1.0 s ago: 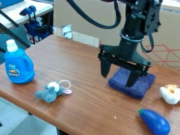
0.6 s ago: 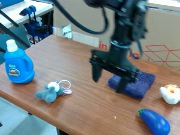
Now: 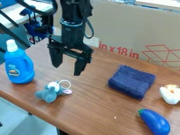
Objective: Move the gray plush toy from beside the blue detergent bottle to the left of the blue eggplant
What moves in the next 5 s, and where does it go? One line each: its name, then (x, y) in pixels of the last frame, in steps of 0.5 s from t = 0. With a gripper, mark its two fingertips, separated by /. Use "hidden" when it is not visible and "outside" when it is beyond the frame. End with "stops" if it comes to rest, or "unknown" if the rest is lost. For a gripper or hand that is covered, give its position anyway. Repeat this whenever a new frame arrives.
gray plush mouse toy: (53, 92) (53, 92) (53, 92) (54, 91) (58, 84) (109, 86) (131, 101) (116, 102) (112, 105) (113, 109) (113, 110)
black robot gripper: (56, 67)/(76, 76) (43, 79)/(62, 88) (39, 86)/(58, 94) (39, 94)/(58, 100) (49, 88)/(62, 92) (101, 88)/(112, 95) (121, 102)/(134, 112) (106, 105)/(119, 112) (102, 108)/(115, 115) (98, 108)/(117, 115) (93, 103)/(117, 111)

